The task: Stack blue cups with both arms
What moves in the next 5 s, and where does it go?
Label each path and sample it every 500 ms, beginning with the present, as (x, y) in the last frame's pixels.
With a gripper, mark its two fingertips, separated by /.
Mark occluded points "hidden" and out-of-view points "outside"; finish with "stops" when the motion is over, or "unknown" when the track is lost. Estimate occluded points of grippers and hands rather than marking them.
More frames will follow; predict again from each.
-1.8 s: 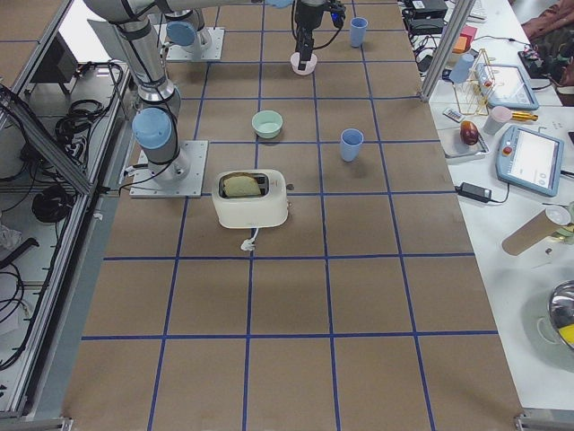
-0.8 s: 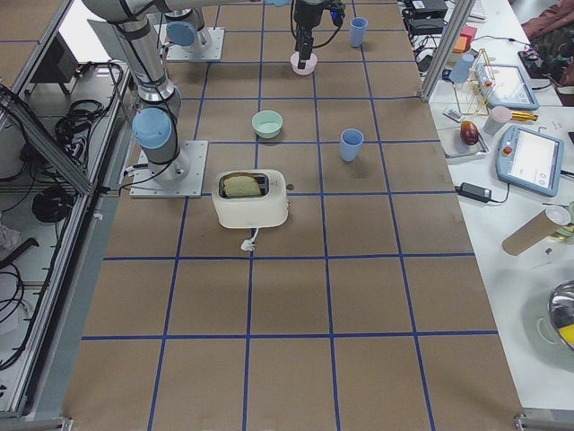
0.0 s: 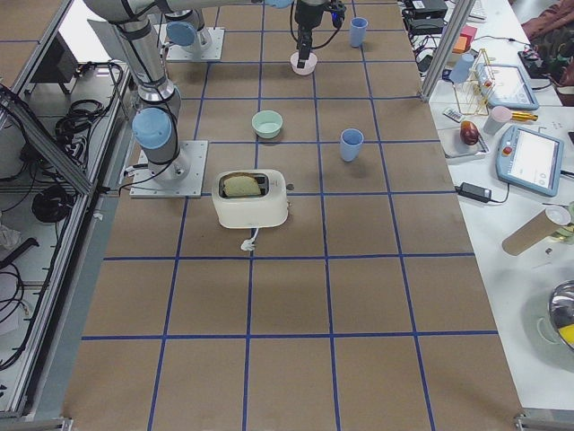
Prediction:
robot's left gripper: outside outside outside outside outside/(324, 6) (355, 8)/(356, 20) (364, 18)/(364, 30) (360, 25)/(360, 36) (359, 31)/(359, 33) (359, 28)/(359, 29) (361, 45)/(361, 45)
robot's right gripper: (300, 51)/(300, 68) (302, 55)/(302, 72) (302, 57)/(302, 74) (301, 59)/(302, 76) (301, 63)/(302, 80) (302, 66)/(302, 83) (305, 68)/(306, 85) (310, 71)/(312, 88) (312, 75)/(315, 92) (317, 83)/(321, 101) (321, 87)/(324, 105)

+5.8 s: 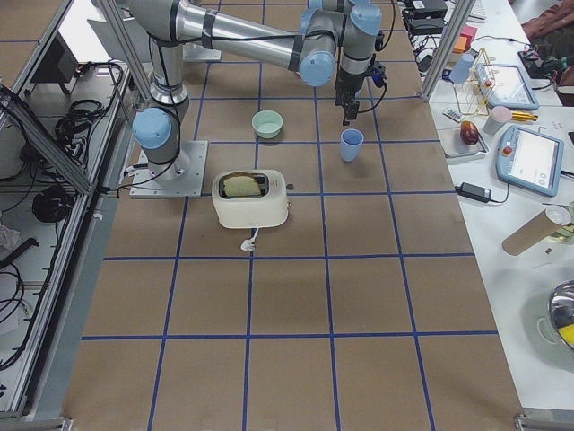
blue cup: (351, 145) (351, 145) (350, 145) (350, 145) (347, 145) (344, 144) (345, 138) (345, 96) (346, 74) (349, 70) (353, 67)
robot's left gripper: (354, 79)/(354, 80) (352, 82)/(352, 86) (348, 60)/(348, 74) (319, 19)/(318, 33) outside/(287, 13) outside/(290, 13) outside/(307, 1) outside outside stops
robot's right gripper: (338, 107)/(345, 125) (346, 123)/(353, 142) (348, 133)/(355, 152) (345, 139)/(352, 157) (345, 147)/(348, 155) (346, 148)/(346, 150) (348, 138)/(348, 138) (350, 95)/(350, 96) (341, 69)/(341, 70) (342, 63)/(342, 64) (352, 64)/(352, 65)

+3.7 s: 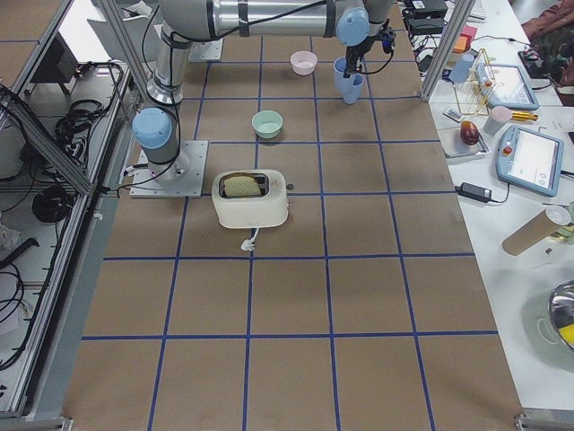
blue cup: (344, 75) (348, 72) (351, 69) (354, 66) (355, 67) (355, 68) (355, 72) (355, 77) stops
robot's right gripper: (346, 79)/(347, 80) (339, 66)/(339, 67) (348, 62)/(348, 63) (353, 65)/(353, 66) (353, 66)/(353, 67) (354, 68)/(353, 69) (354, 69)/(354, 70) (355, 66)/(354, 73) (357, 63)/(357, 77) (348, 70)/(351, 87) (320, 67)/(322, 86)

